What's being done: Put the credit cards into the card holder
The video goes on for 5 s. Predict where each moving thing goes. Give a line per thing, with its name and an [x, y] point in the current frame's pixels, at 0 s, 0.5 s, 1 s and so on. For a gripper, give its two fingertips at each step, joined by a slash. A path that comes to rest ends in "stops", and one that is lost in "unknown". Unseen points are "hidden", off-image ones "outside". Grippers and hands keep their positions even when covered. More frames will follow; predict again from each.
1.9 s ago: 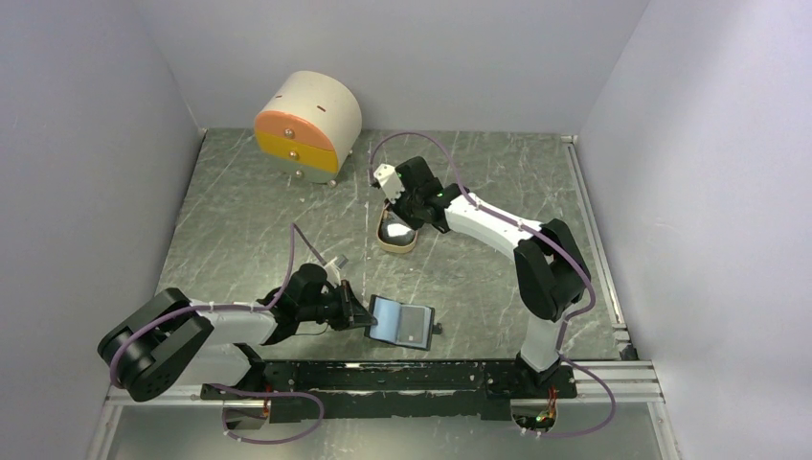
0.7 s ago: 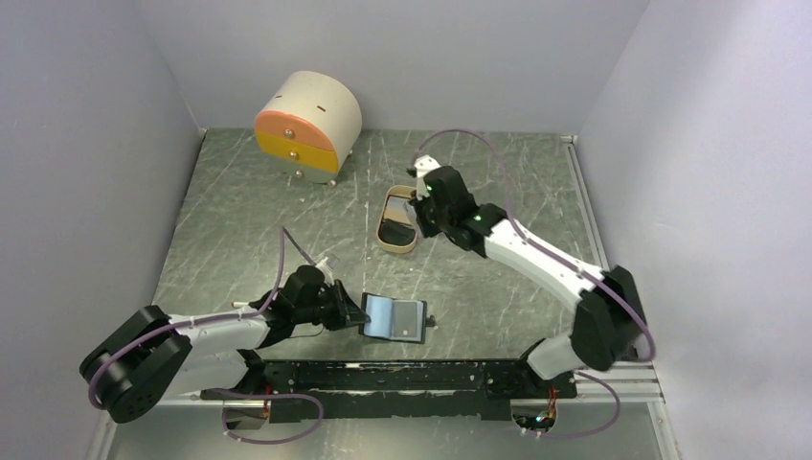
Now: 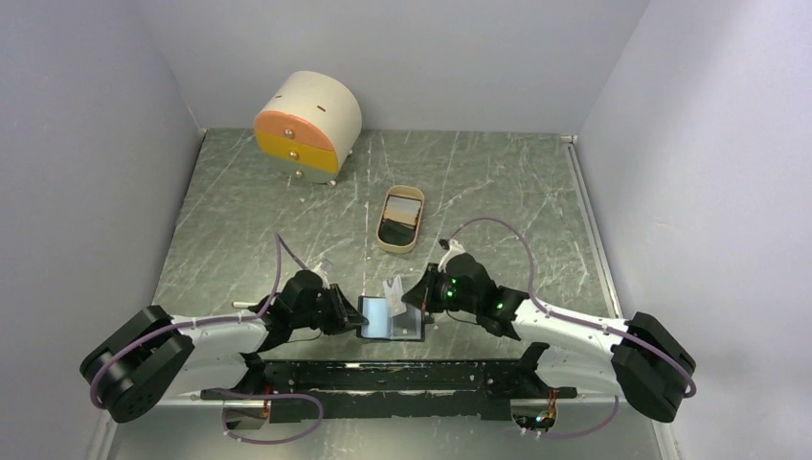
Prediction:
silver credit card: [395, 296] [396, 308] [396, 314] [397, 317] [396, 319] [395, 318] [389, 317] [382, 315] [382, 315] [377, 314] [364, 310]
robot's right gripper: [404, 297]/[404, 297] [406, 309]/[406, 309] [404, 317]/[404, 317] [406, 322]/[406, 322] [406, 325]/[406, 325] [405, 320]/[405, 320] [402, 322]/[402, 322] [384, 321]/[391, 322] [385, 319]/[396, 320] [376, 319]/[385, 318] [368, 295]/[385, 291]

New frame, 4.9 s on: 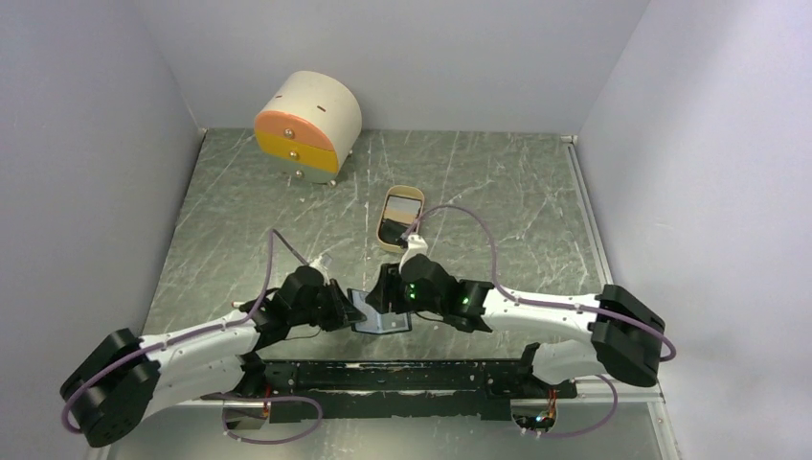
robot's left gripper: [365, 317]/[365, 317] [351, 317]/[352, 316] [352, 316]/[356, 314] [365, 310]/[372, 307] [376, 309]/[385, 305] [378, 306]/[388, 303] [375, 294]/[381, 292] [372, 290]/[378, 289] [379, 295]/[384, 294] stops
robot's right gripper: [367, 299]/[383, 296] [393, 300]/[408, 297] [397, 294]/[403, 293] [406, 297]/[406, 297] [410, 299]/[411, 299] [409, 299]/[414, 298] [412, 298]/[414, 298] [407, 299]/[413, 297] [406, 300]/[412, 299] [407, 299]/[407, 299] [398, 300]/[398, 300]

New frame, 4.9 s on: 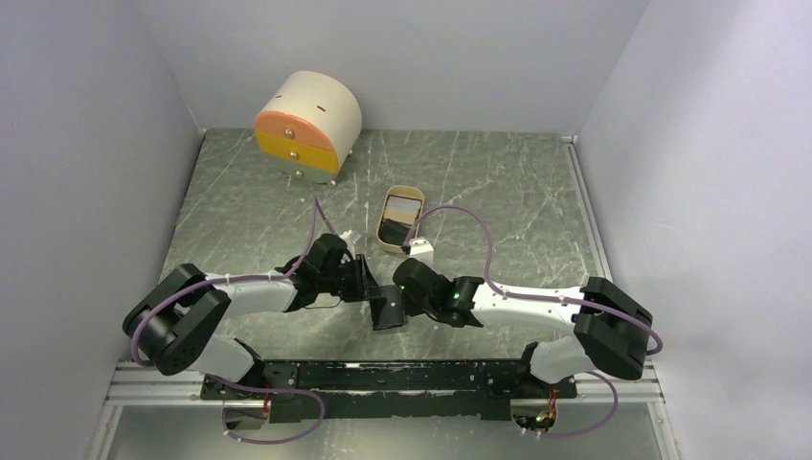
robot's right gripper: [403, 299]/[403, 299] [395, 304]/[395, 304] [394, 303]/[394, 303] [393, 303]/[393, 303] [392, 303]/[392, 302] [387, 304]/[387, 304] [387, 297]/[392, 296] [395, 303]/[407, 300] [400, 299]/[401, 299] [398, 299]/[398, 299] [394, 300]/[394, 300]

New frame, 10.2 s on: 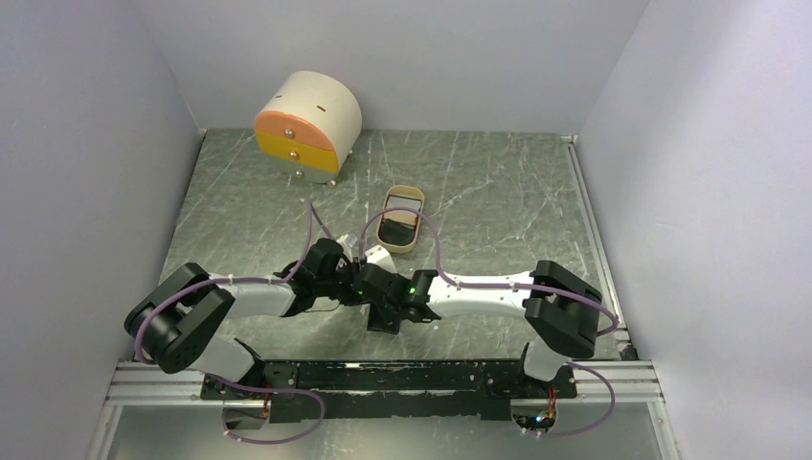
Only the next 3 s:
robot's left gripper: [381, 299]/[385, 298] [369, 307]/[376, 304] [369, 321]/[373, 319] [370, 321]/[374, 320] [367, 316]/[371, 314] [329, 251]/[357, 245] [301, 261]/[329, 260]
robot's right gripper: [389, 310]/[389, 310] [386, 311]/[386, 311] [386, 311]/[386, 311] [380, 312]/[380, 312] [374, 313]/[383, 308] [370, 265]/[410, 255] [411, 263]/[450, 262]

